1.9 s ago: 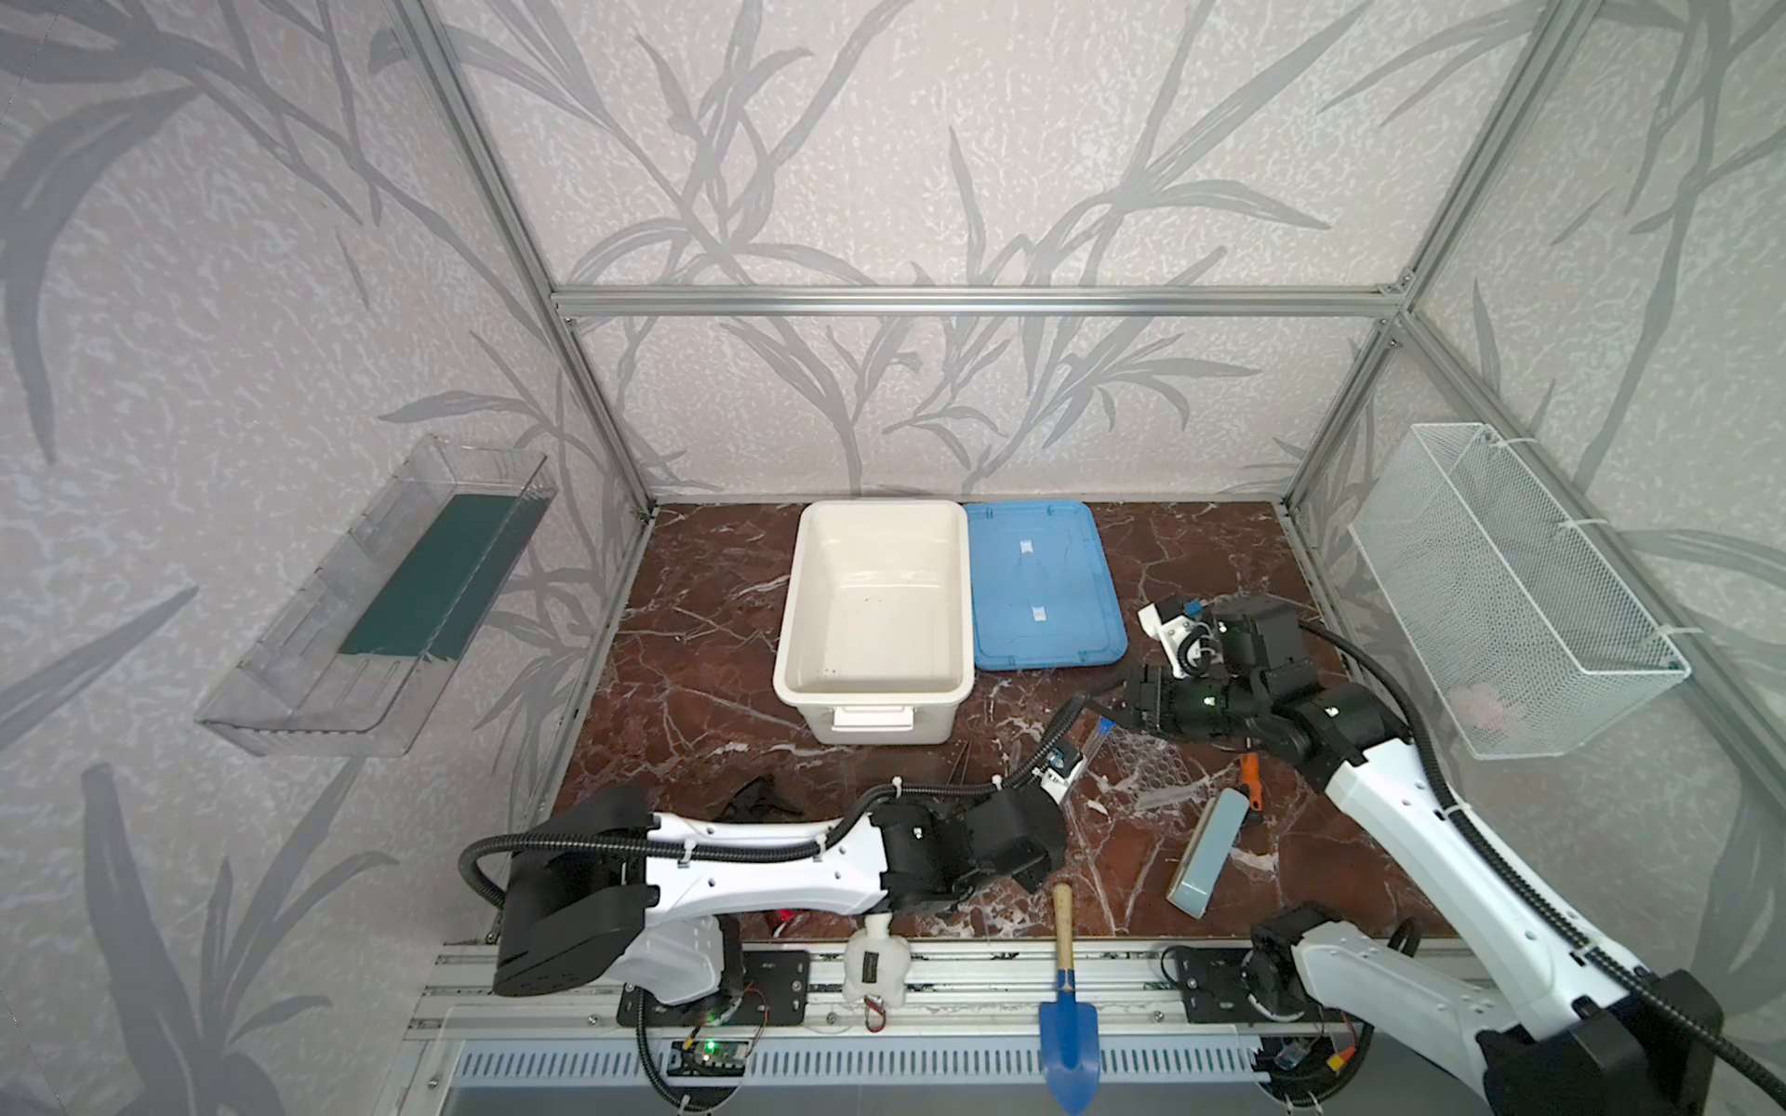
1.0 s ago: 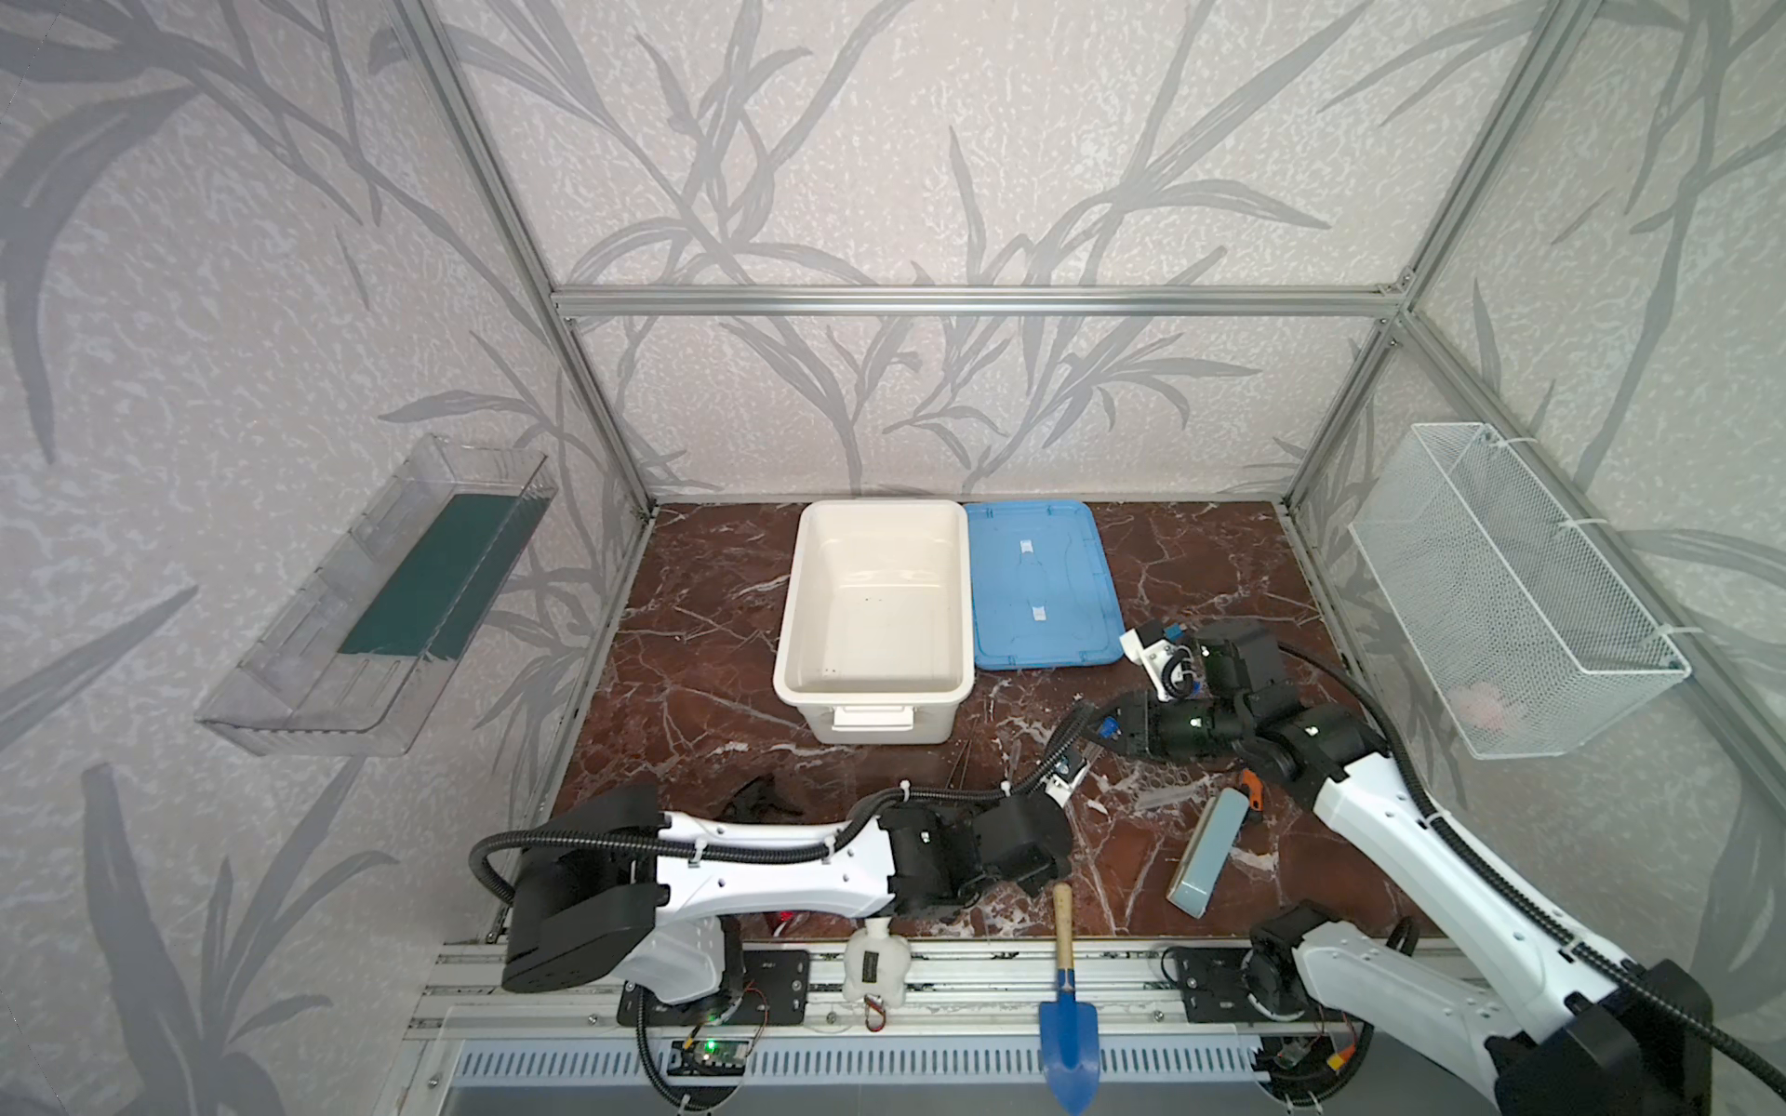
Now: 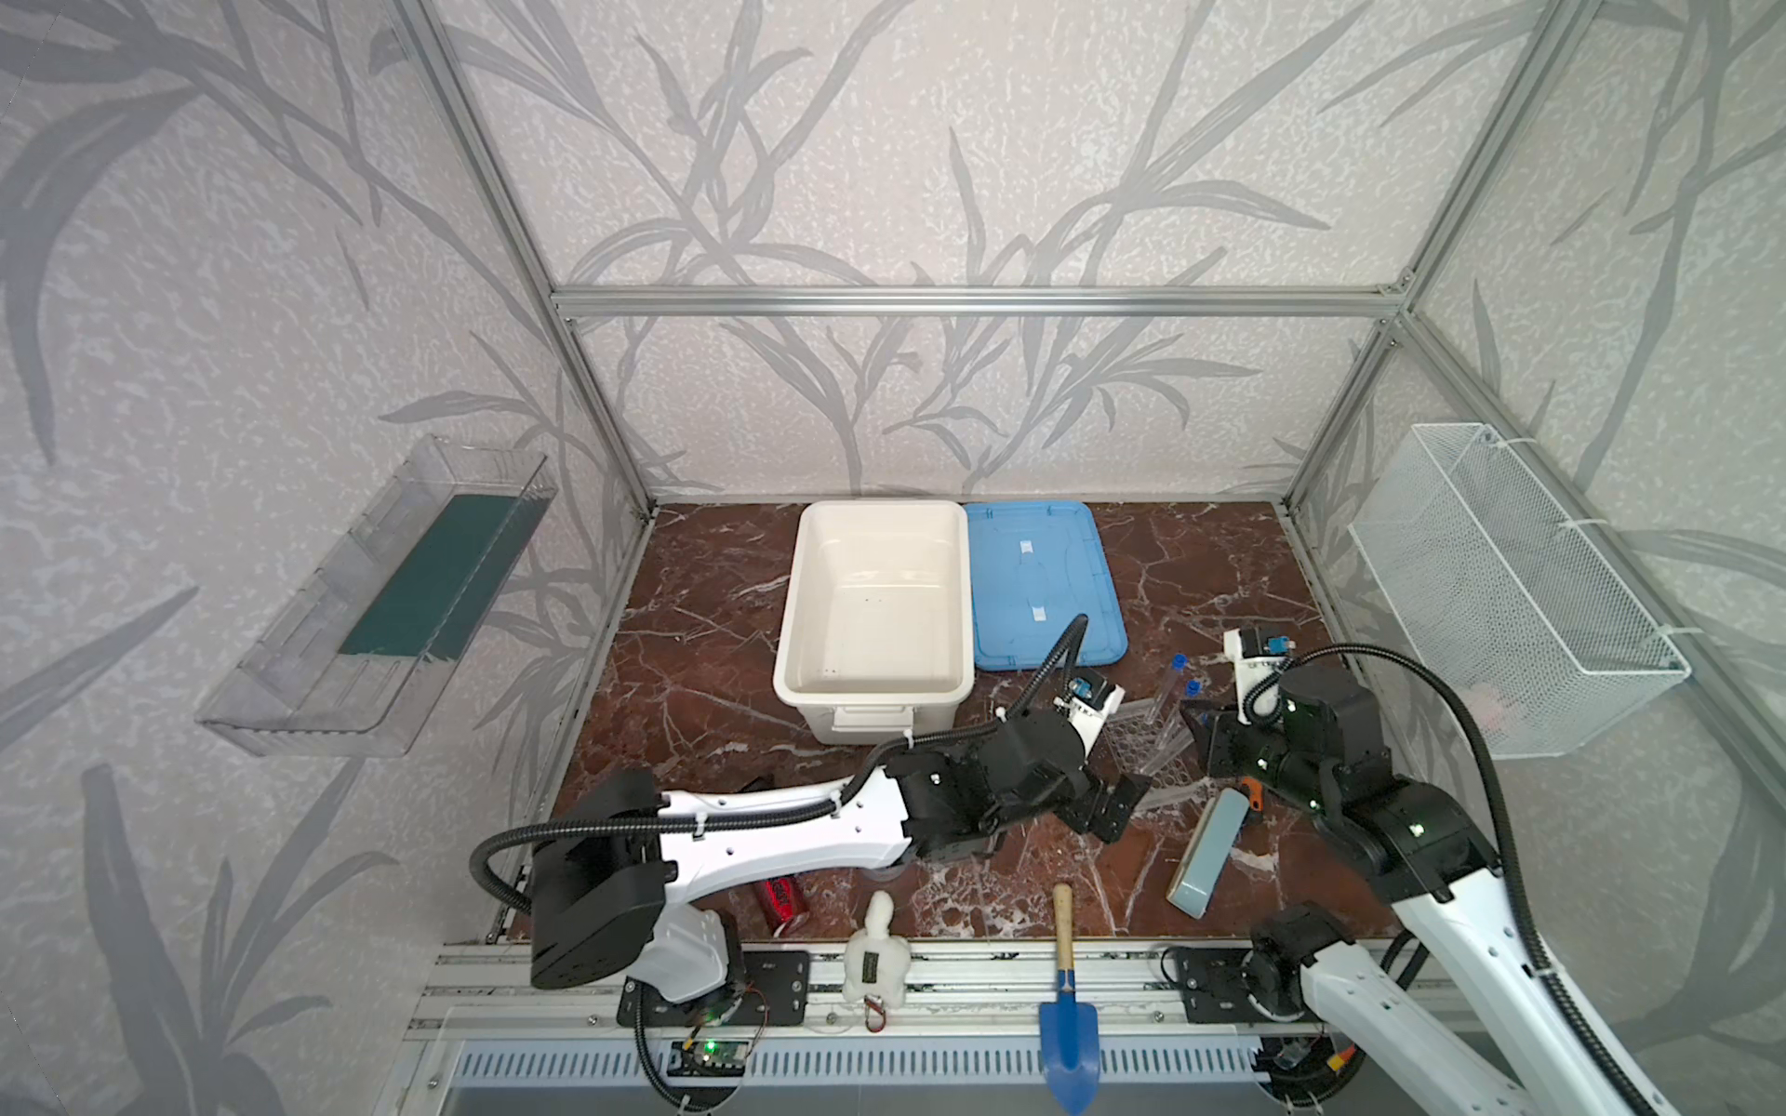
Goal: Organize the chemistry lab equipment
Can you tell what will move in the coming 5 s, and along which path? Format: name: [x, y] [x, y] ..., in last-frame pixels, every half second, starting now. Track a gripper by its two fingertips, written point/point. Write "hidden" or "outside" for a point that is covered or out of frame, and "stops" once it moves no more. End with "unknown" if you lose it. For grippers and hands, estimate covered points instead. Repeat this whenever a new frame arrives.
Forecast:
robot's left gripper: [1080, 733]/[1148, 782] [1099, 745]/[1164, 790] [1099, 759]/[1164, 802] [1099, 759]/[1164, 801] [1098, 760]/[1164, 801] [1028, 731]/[1095, 760] [881, 643]/[953, 651] [777, 571]/[842, 569] [753, 570]/[813, 569] [780, 531]/[807, 531] [769, 554]/[776, 553]
robot's right gripper: [1180, 706]/[1193, 706] [1195, 698]/[1209, 697] [1195, 694]/[1209, 694] [1197, 703]/[1211, 703] [1180, 713]/[1205, 713] [1176, 709]/[1253, 716] [1145, 684]/[1212, 681] [1115, 608]/[1180, 607] [1116, 634]/[1175, 627] [1104, 639]/[1159, 631] [1110, 650]/[1164, 636]

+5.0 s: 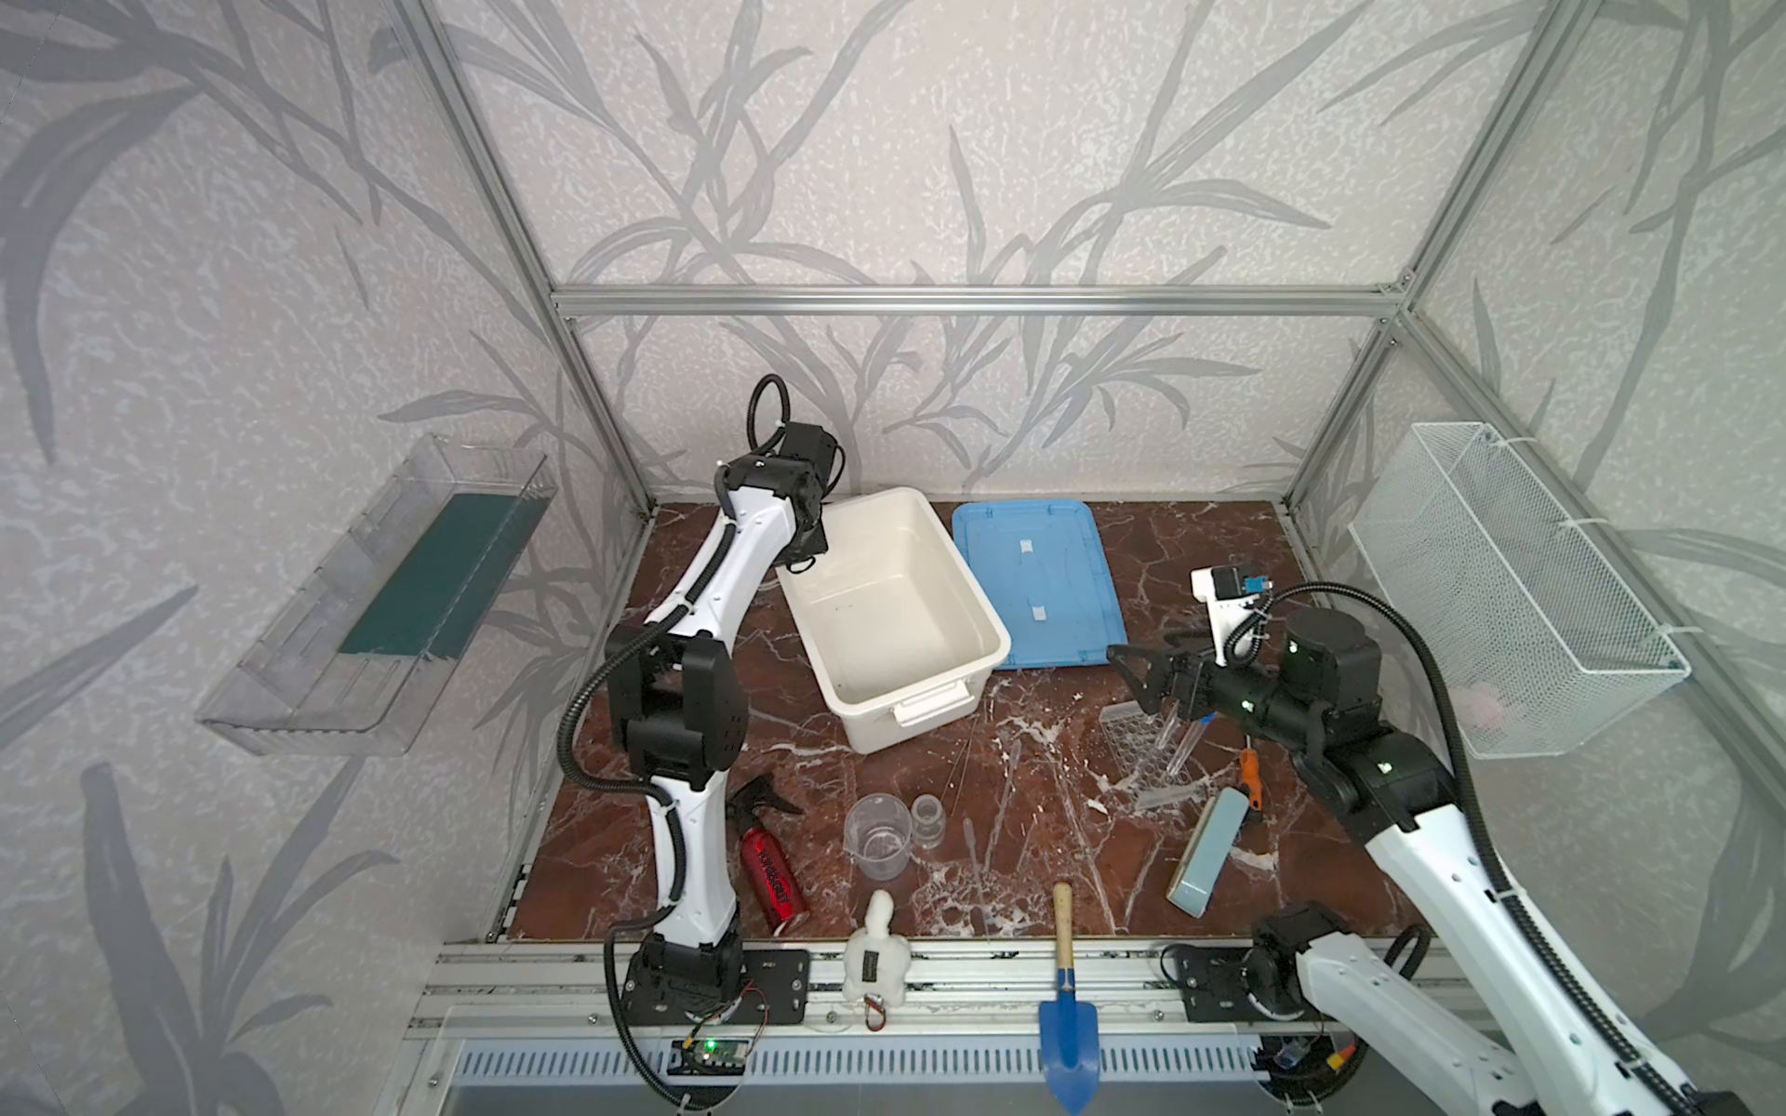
white plastic bin: [890, 617] [867, 624] [853, 626] stops
robot's left gripper: [769, 554]/[776, 553] [714, 605]/[720, 602] [705, 628]/[710, 622] [725, 660]/[728, 653] [729, 679]/[738, 643] [685, 669]/[731, 604] [752, 640]/[830, 632] [863, 734]/[910, 803] [873, 774]/[905, 850] [874, 790]/[901, 867] [881, 803]/[901, 861]
robot's right gripper: [1110, 650]/[1164, 636] [1106, 658]/[1156, 647] [1110, 672]/[1160, 665] [1108, 673]/[1157, 667] [1112, 676]/[1161, 668] [1106, 682]/[1158, 665] [1070, 709]/[1120, 675] [1049, 737]/[1093, 696] [1041, 754]/[1085, 710] stops

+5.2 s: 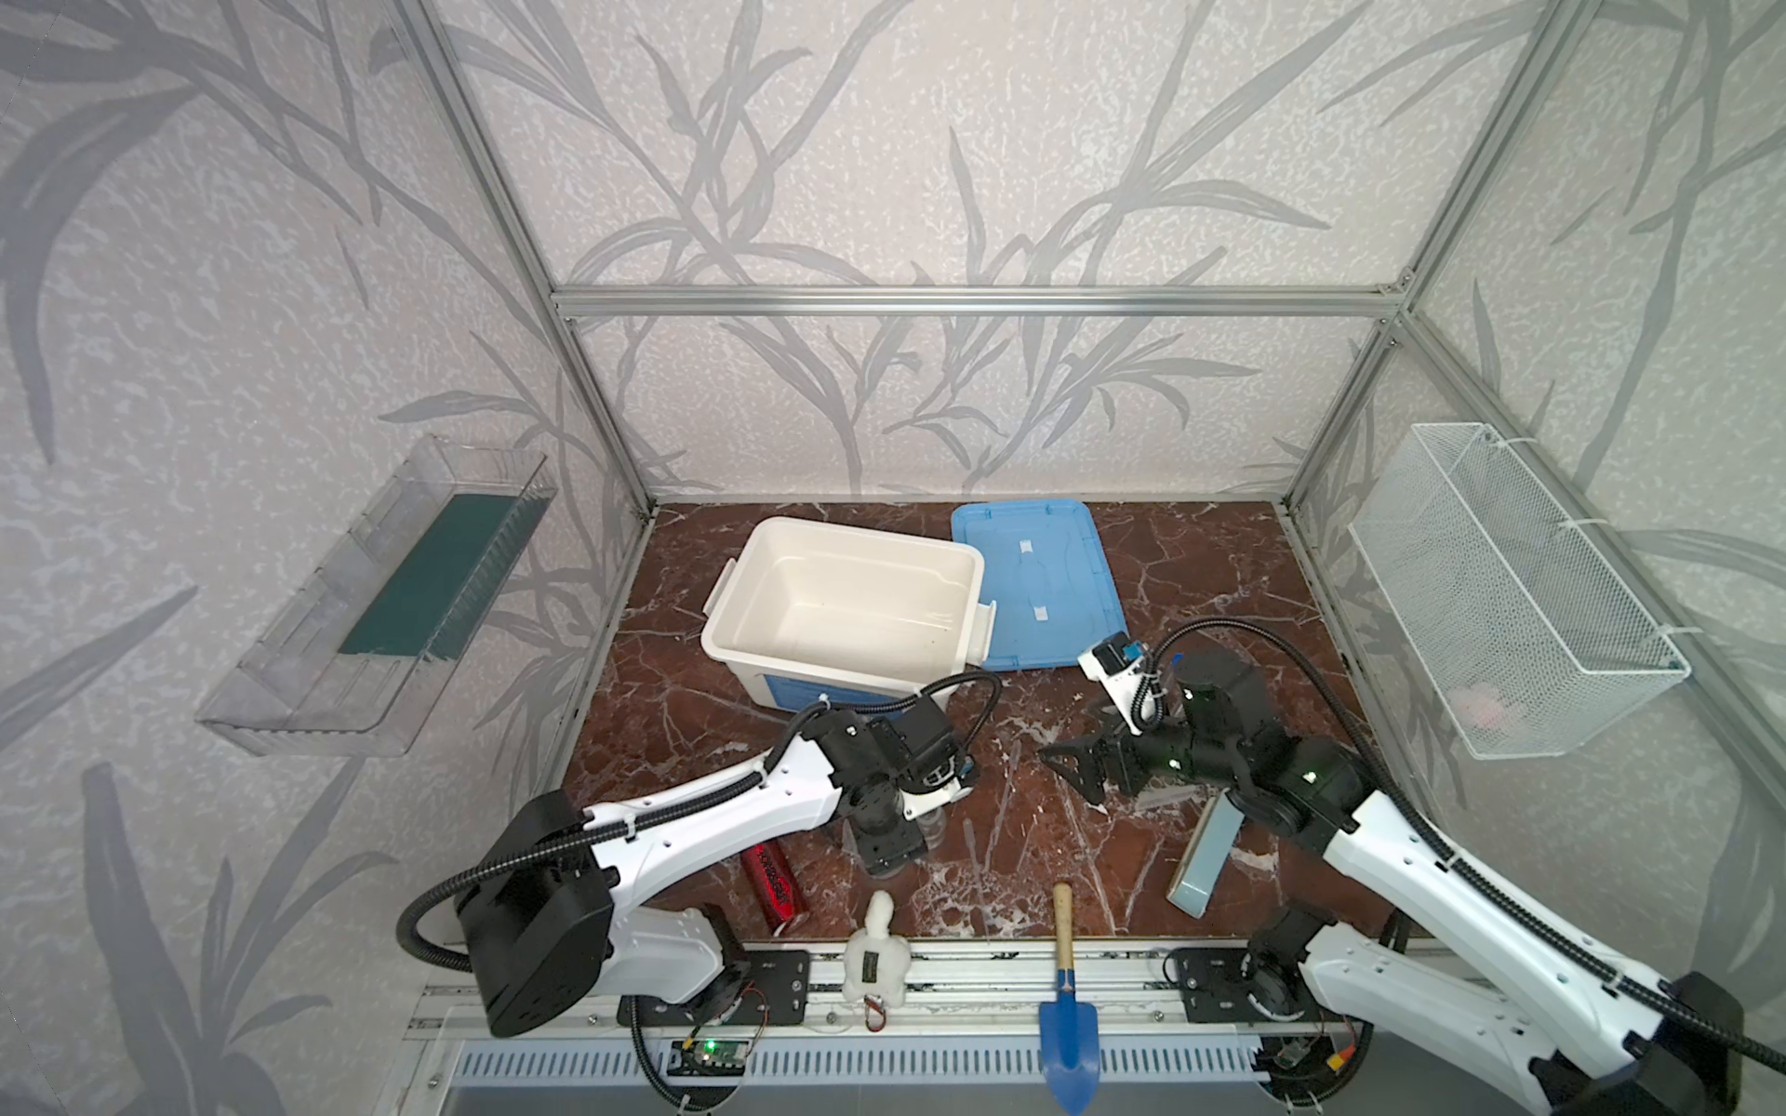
large clear beaker: hidden [874, 826] [832, 670] [804, 608] [801, 611] [801, 617] [792, 626] hidden hidden hidden hidden
robot's left gripper: [882, 806]/[901, 858] [881, 762]/[906, 809] [828, 606]/[873, 632] [790, 574]/[832, 585] [785, 581]/[824, 588] [789, 586]/[829, 589] [780, 594]/[818, 595] [771, 605]/[809, 605] [766, 644]/[804, 645] [767, 643]/[810, 643] [753, 647]/[820, 645]
robot's right gripper: [1041, 755]/[1086, 711] [1033, 757]/[1079, 713] [960, 683]/[1018, 652] [918, 655]/[978, 634] [918, 625]/[971, 604] stops

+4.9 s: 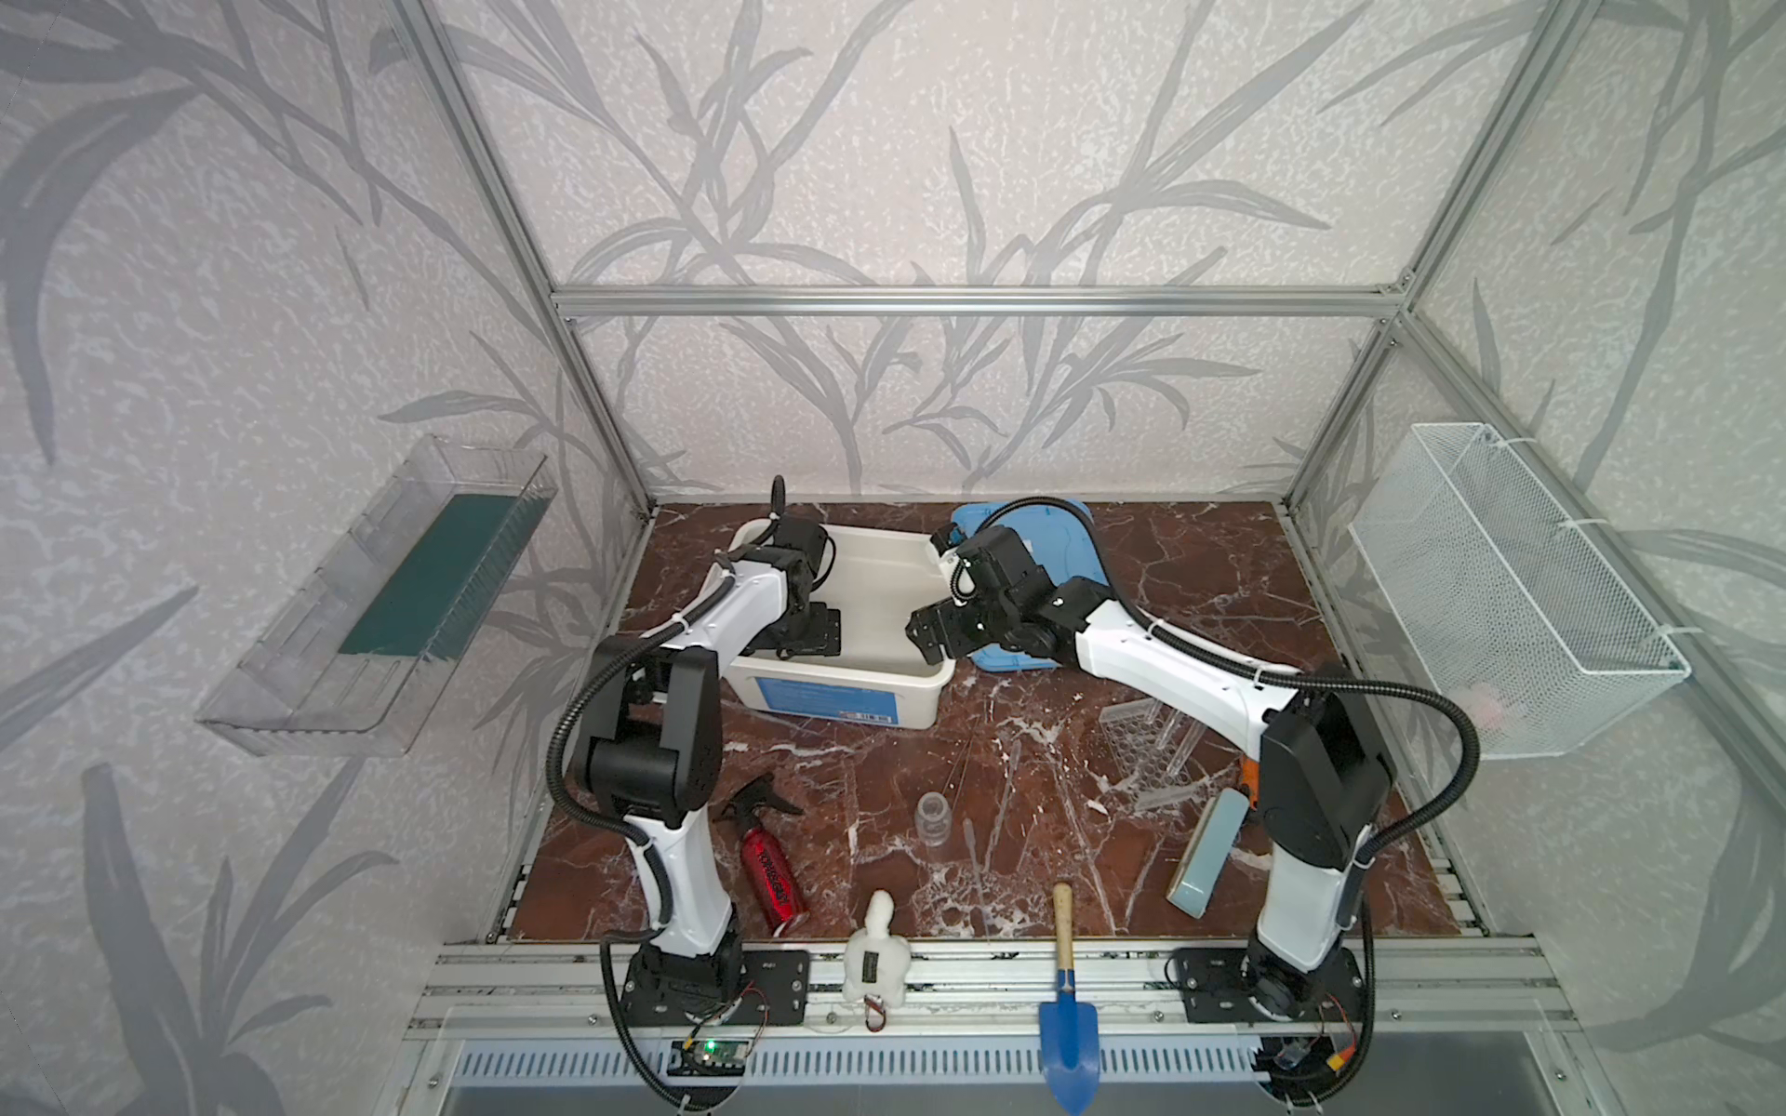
small clear beaker: [932, 817] [932, 817] [932, 817] [932, 817] hidden hidden hidden hidden hidden [832, 619] [827, 619]
robot's left gripper: [754, 649]/[820, 647] [735, 576]/[809, 570] [819, 612]/[895, 626] [884, 778]/[945, 816] [909, 800]/[960, 832] [912, 807]/[954, 830] [912, 812]/[943, 829] [905, 722]/[941, 735] [818, 606]/[852, 608] [817, 592]/[847, 593] [811, 598]/[840, 597]
robot's right gripper: [907, 631]/[963, 607] [910, 602]/[972, 576] [995, 638]/[1055, 607] [1045, 752]/[1101, 720] [1049, 763]/[1106, 735] [1045, 762]/[1100, 735] [1046, 763]/[1100, 737] [1033, 743]/[1087, 718] [949, 643]/[1004, 619] [894, 602]/[950, 583] [880, 616]/[933, 598]

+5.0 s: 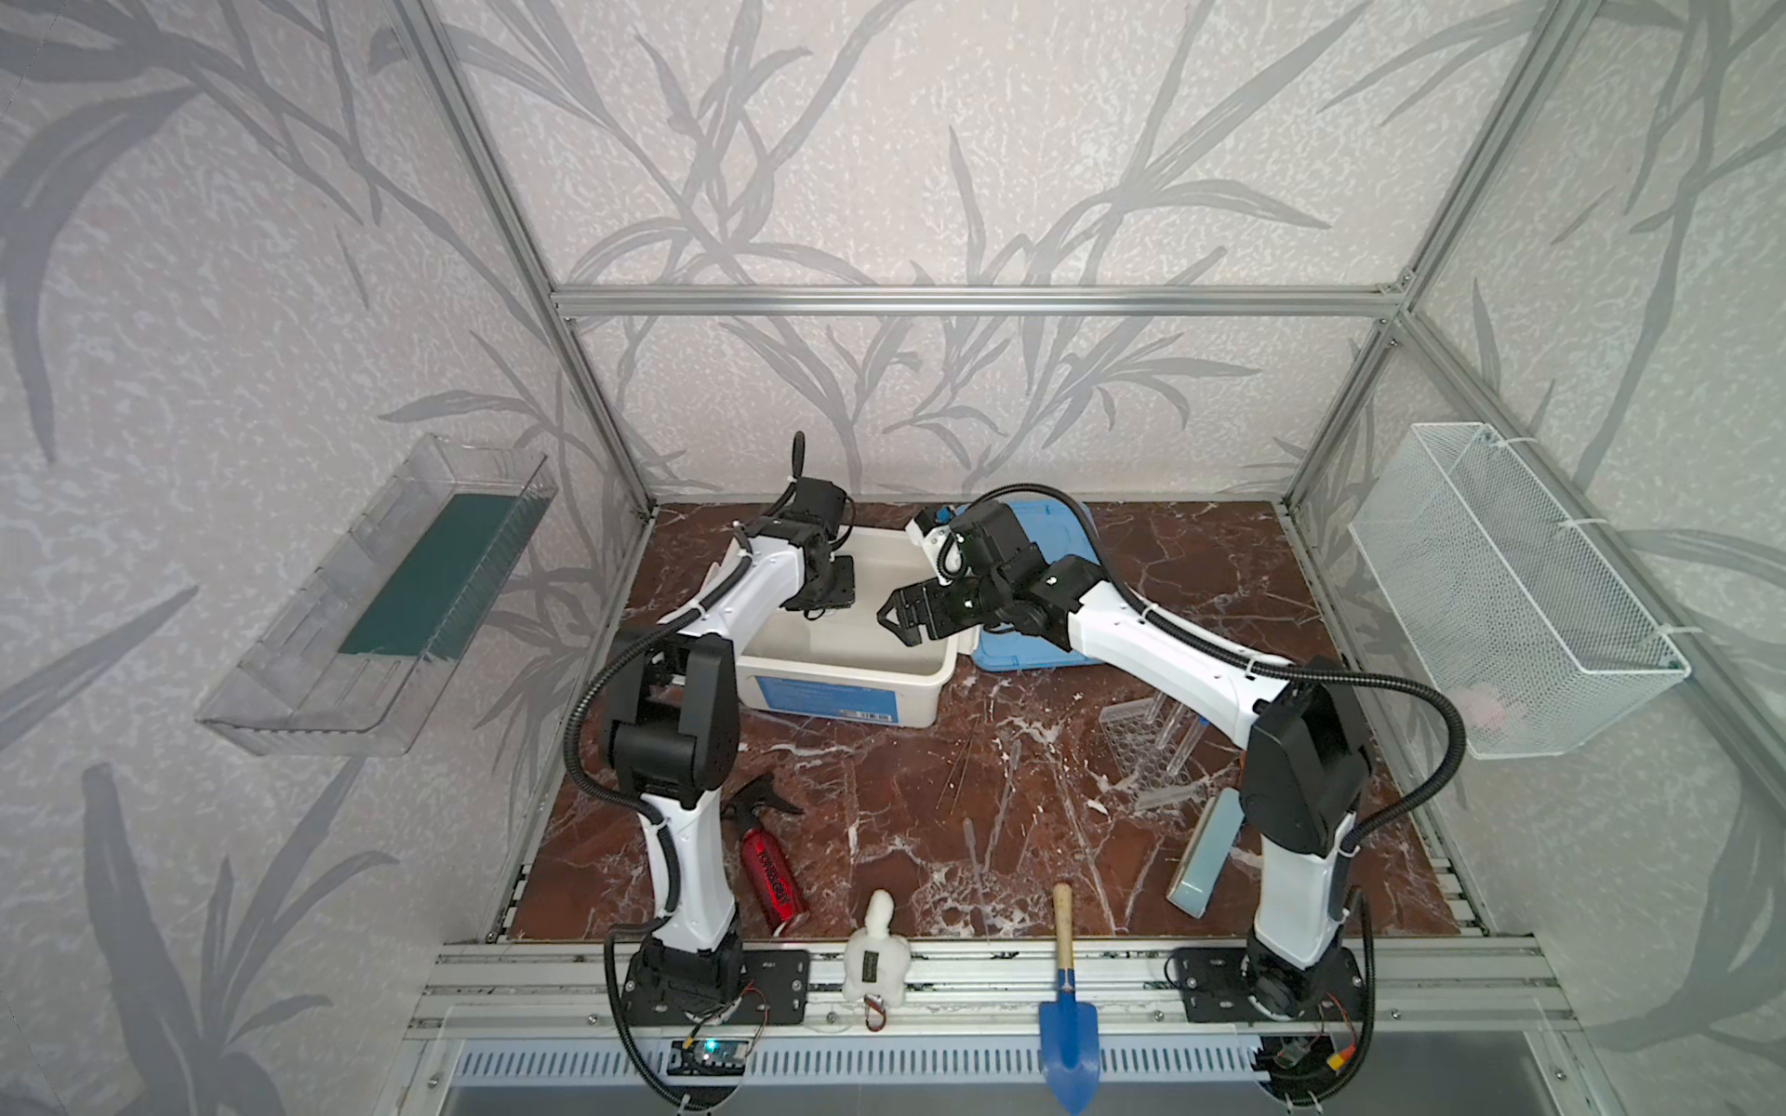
robot's left gripper: [812, 597]/[841, 596] [812, 601]/[841, 599] [819, 621]/[848, 620] [819, 635]/[848, 634] [819, 641]/[848, 639] [821, 646]/[850, 644] [815, 646]/[854, 644] [805, 628]/[860, 624] [789, 574]/[861, 566] [855, 622]/[922, 631] [897, 761]/[942, 775]
robot's right gripper: [880, 616]/[932, 599] [872, 611]/[924, 593] [866, 606]/[918, 588] [867, 604]/[918, 587] [867, 604]/[918, 586] [866, 604]/[917, 586] [868, 604]/[918, 586] [874, 608]/[926, 591] [911, 581]/[970, 559] [1016, 659]/[1075, 636] [1054, 740]/[1115, 723]

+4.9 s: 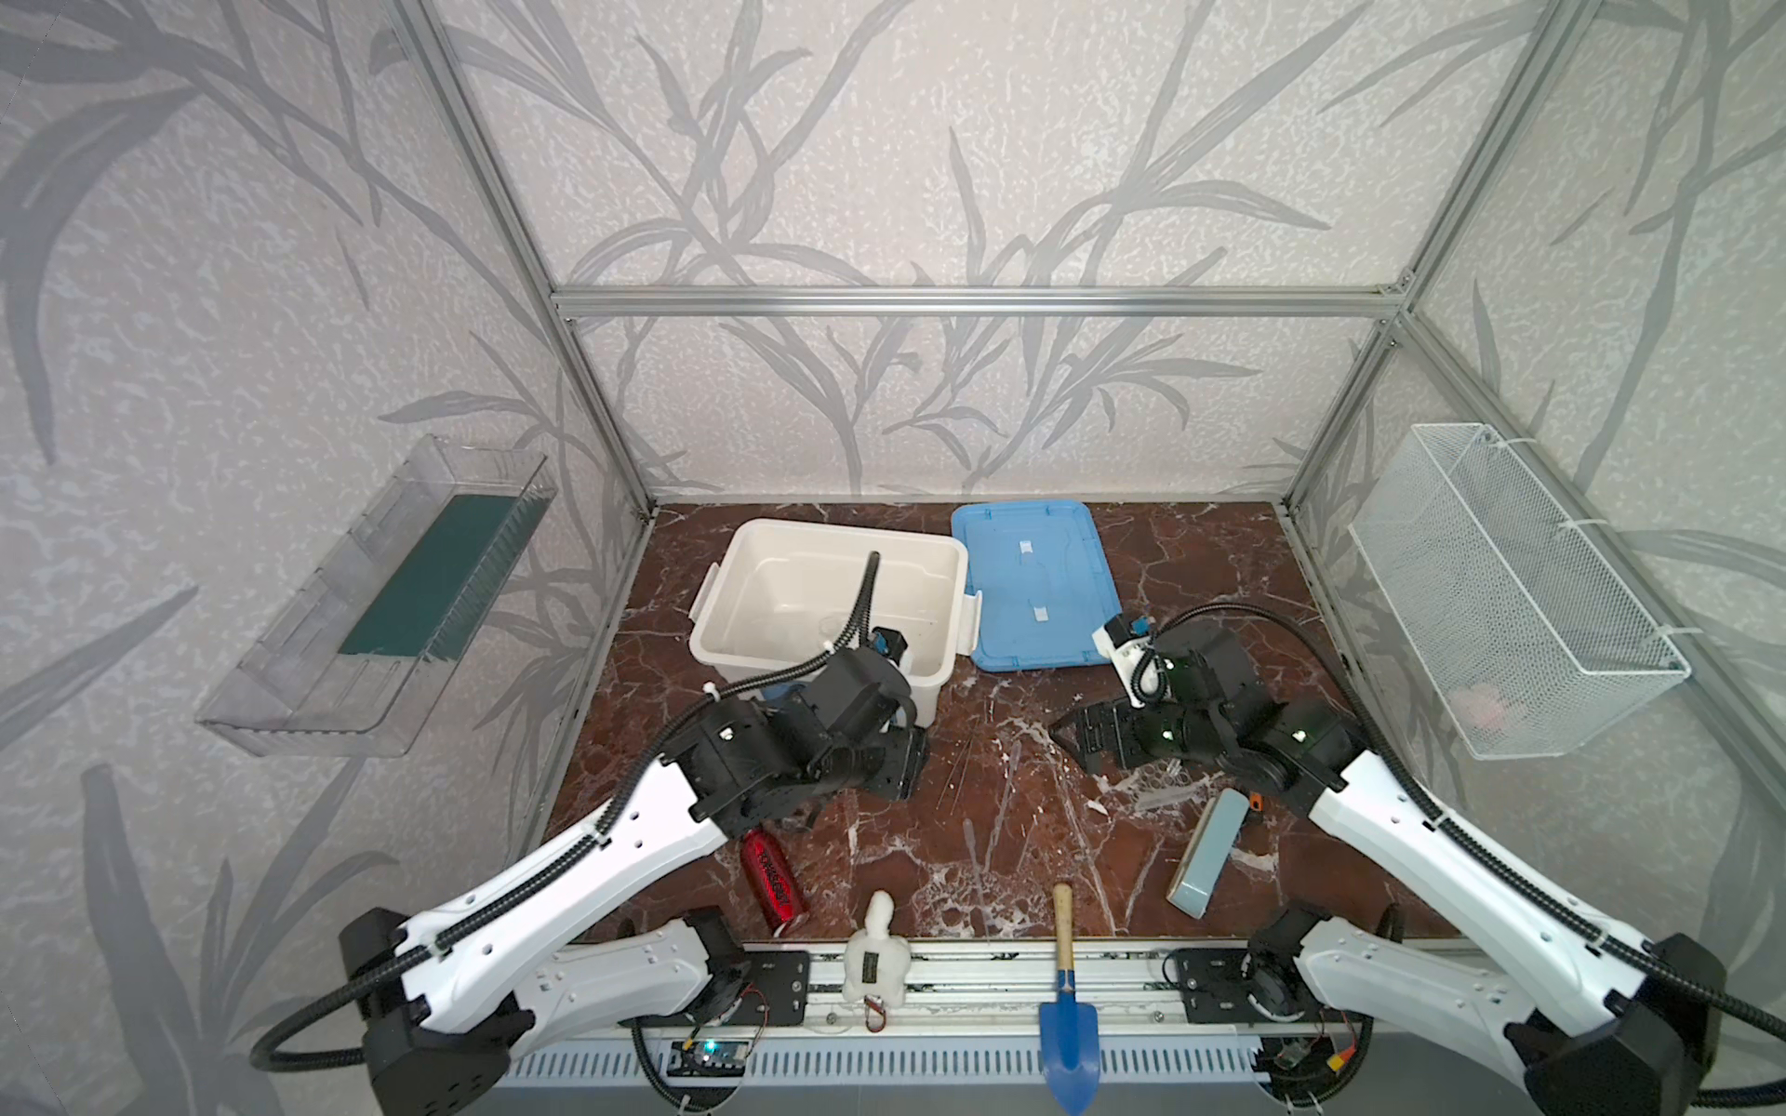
thin metal spatula: [960, 770] hidden hidden hidden hidden hidden hidden [904, 642] [914, 656] hidden hidden
robot's left gripper: [880, 737]/[928, 750] [929, 777]/[965, 789] [942, 776]/[974, 787] [951, 772]/[976, 781] [969, 773]/[971, 773] [979, 772]/[980, 772] [954, 688]/[956, 688] [901, 600]/[903, 600] [921, 627]/[923, 627] [930, 648]/[931, 648] [932, 668]/[933, 668]
robot's right gripper: [1051, 731]/[1111, 712] [1057, 749]/[1118, 735] [1055, 748]/[1116, 734] [1056, 748]/[1117, 733] [1055, 749]/[1115, 734] [1056, 746]/[1116, 731] [1062, 709]/[1120, 690] [962, 618]/[1018, 603] [943, 596]/[987, 596] [942, 587]/[984, 590] [958, 584]/[1000, 584]

